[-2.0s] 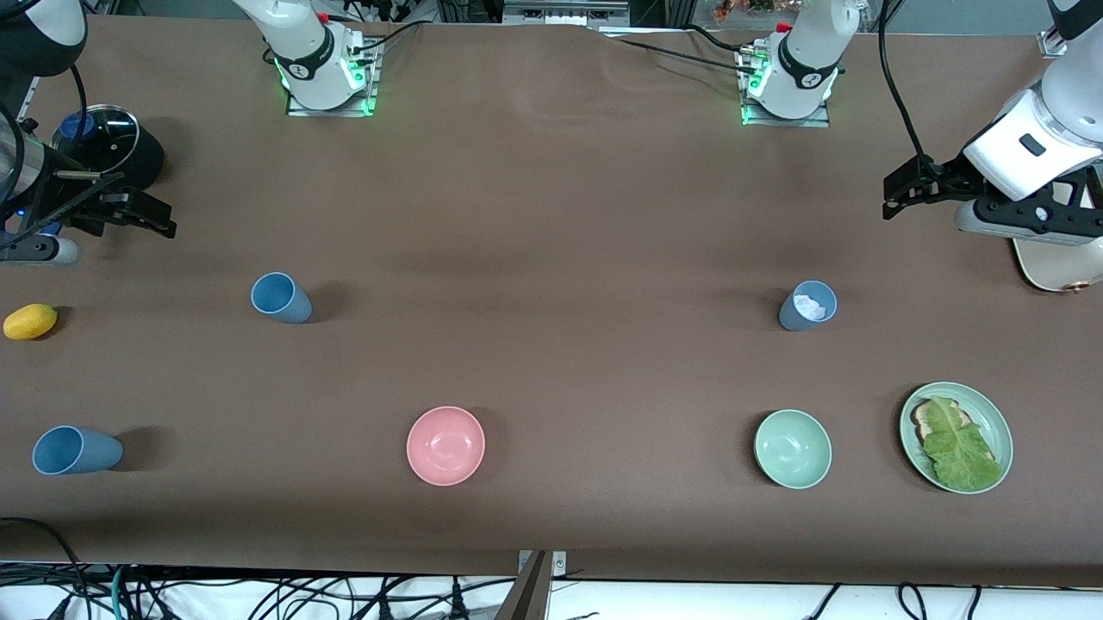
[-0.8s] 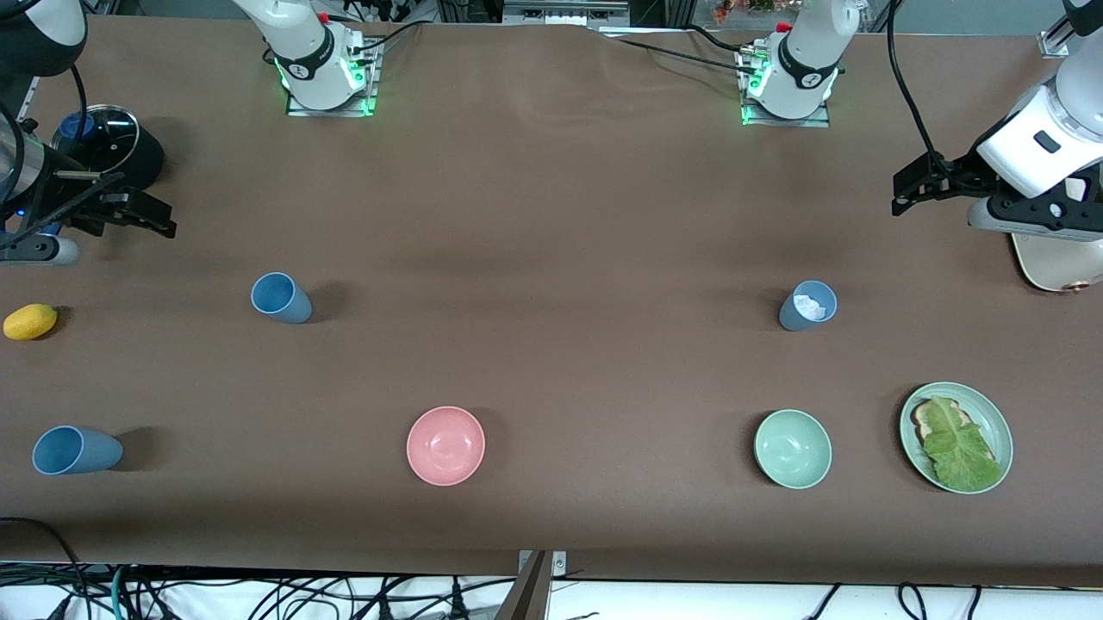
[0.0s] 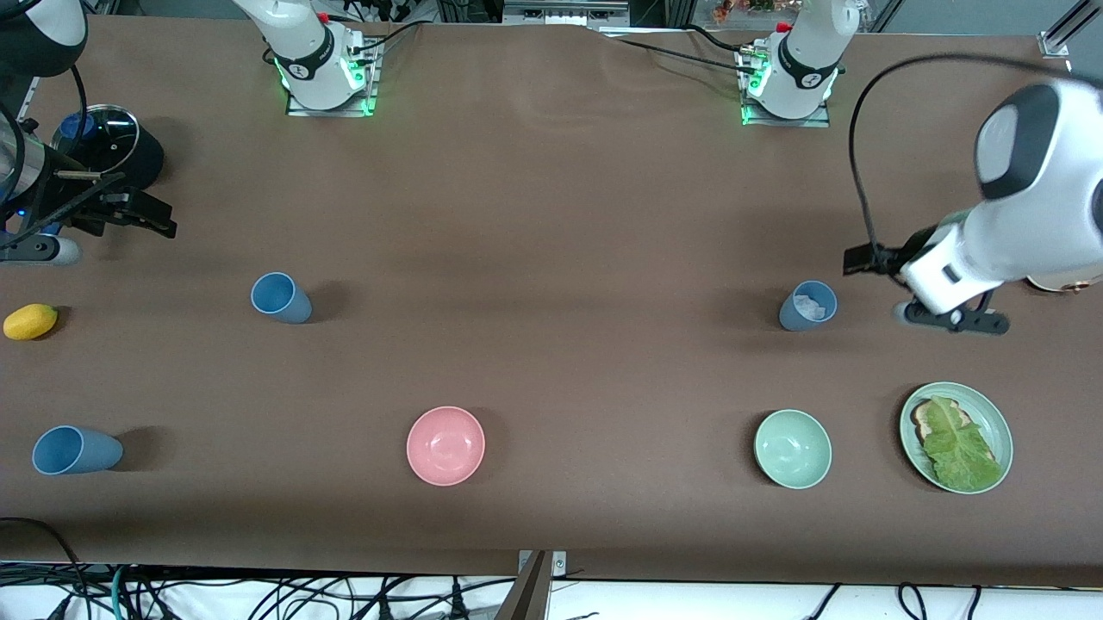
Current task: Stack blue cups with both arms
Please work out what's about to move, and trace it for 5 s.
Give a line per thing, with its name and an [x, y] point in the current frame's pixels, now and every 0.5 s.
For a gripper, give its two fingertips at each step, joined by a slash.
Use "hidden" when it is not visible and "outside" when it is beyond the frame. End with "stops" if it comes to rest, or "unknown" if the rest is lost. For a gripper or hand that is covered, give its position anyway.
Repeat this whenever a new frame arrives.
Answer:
blue cup: [281, 298] [281, 298] [281, 298] [281, 298] [281, 298] [281, 298] [281, 298] [276, 300] [298, 299] [374, 290] [478, 289]
blue cup with white inside: [807, 307] [807, 307] [807, 307] [806, 307] [793, 301] [724, 292] [611, 295] [565, 303] [567, 315] stops
robot's left gripper: [848, 268]/[905, 276] [849, 300]/[900, 314] [820, 302]/[865, 317] [818, 299]/[849, 309] [818, 299]/[821, 300] [731, 285]/[734, 286] [605, 281]/[608, 281] [580, 299]/[582, 299] [582, 306]/[596, 305] [611, 298]/[660, 294] [713, 302]/[769, 309]
robot's right gripper: [105, 230]/[171, 232] [108, 232]/[174, 233] [133, 237]/[195, 236] [167, 268]/[223, 267] [205, 292]/[256, 290] [220, 303]/[267, 302] [235, 302]/[266, 302] [251, 302]/[254, 302] [261, 299]/[264, 299] [347, 283]/[350, 284] [460, 277]/[463, 278]

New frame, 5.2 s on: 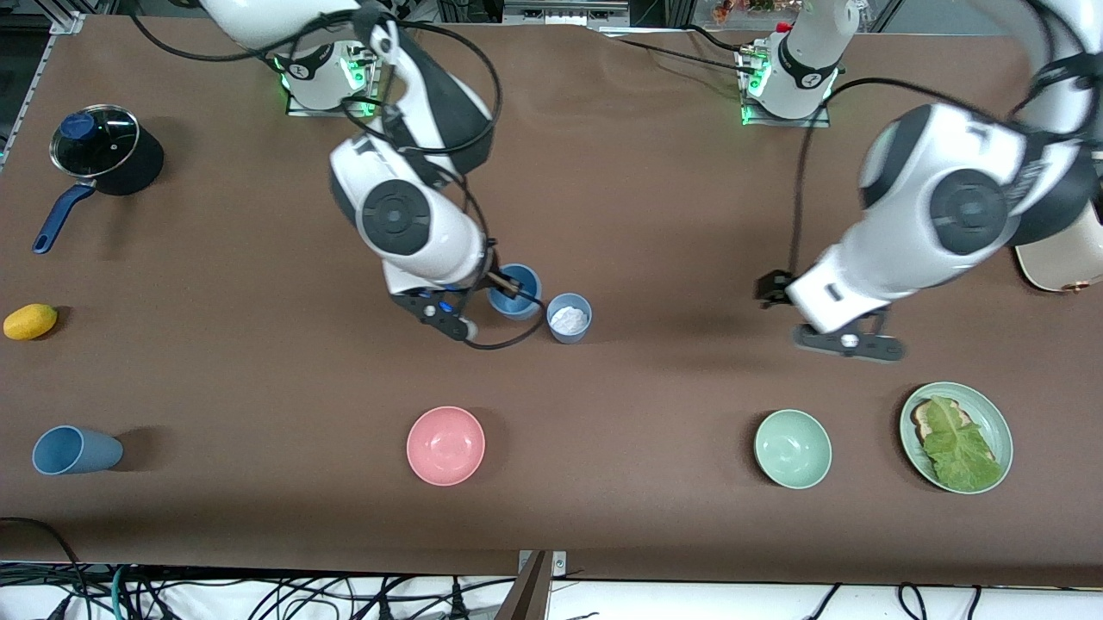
blue cup: [514, 291] [557, 311] [565, 309] stops
robot's left gripper: [766, 301]/[825, 311] [902, 276]/[970, 280] [905, 264]/[973, 270] [924, 255]/[990, 258] [918, 227]/[984, 230] stops
robot's right gripper: [497, 280]/[499, 282] [539, 302]/[541, 303] [549, 295]/[552, 297] [550, 293]/[553, 295] [549, 289]/[551, 291] [543, 281]/[561, 293] [513, 279]/[553, 309] [381, 276]/[432, 297] [280, 293]/[336, 307] [186, 289]/[243, 295] [104, 214]/[170, 218]

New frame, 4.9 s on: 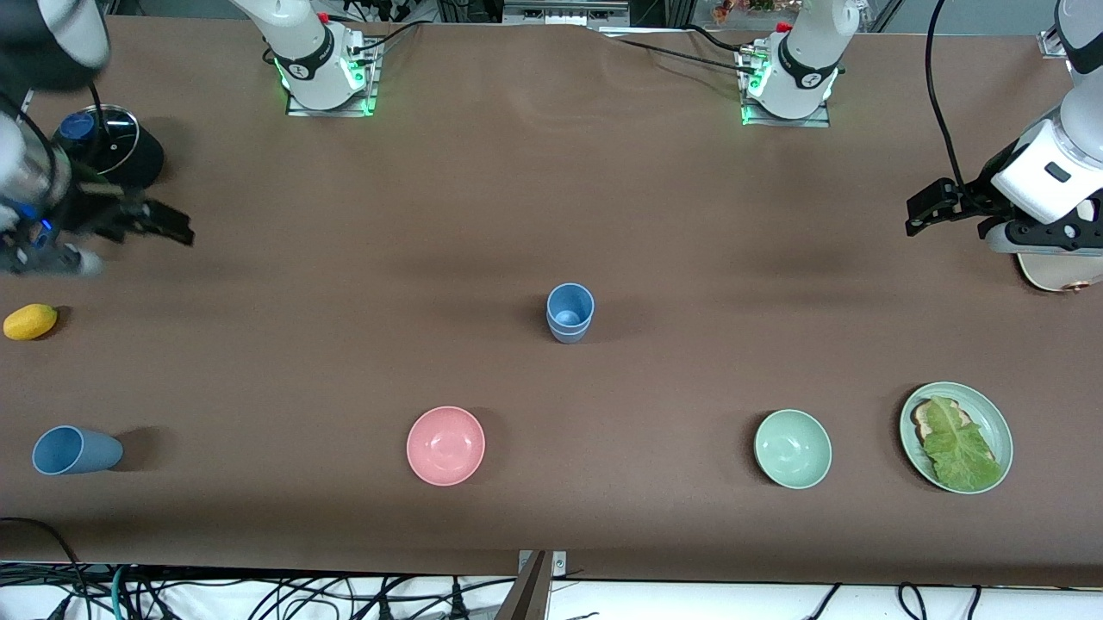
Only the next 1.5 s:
robot's right gripper: [125, 237]/[189, 240] [85, 206]/[152, 211] [92, 225]/[158, 229] [92, 228]/[159, 232]

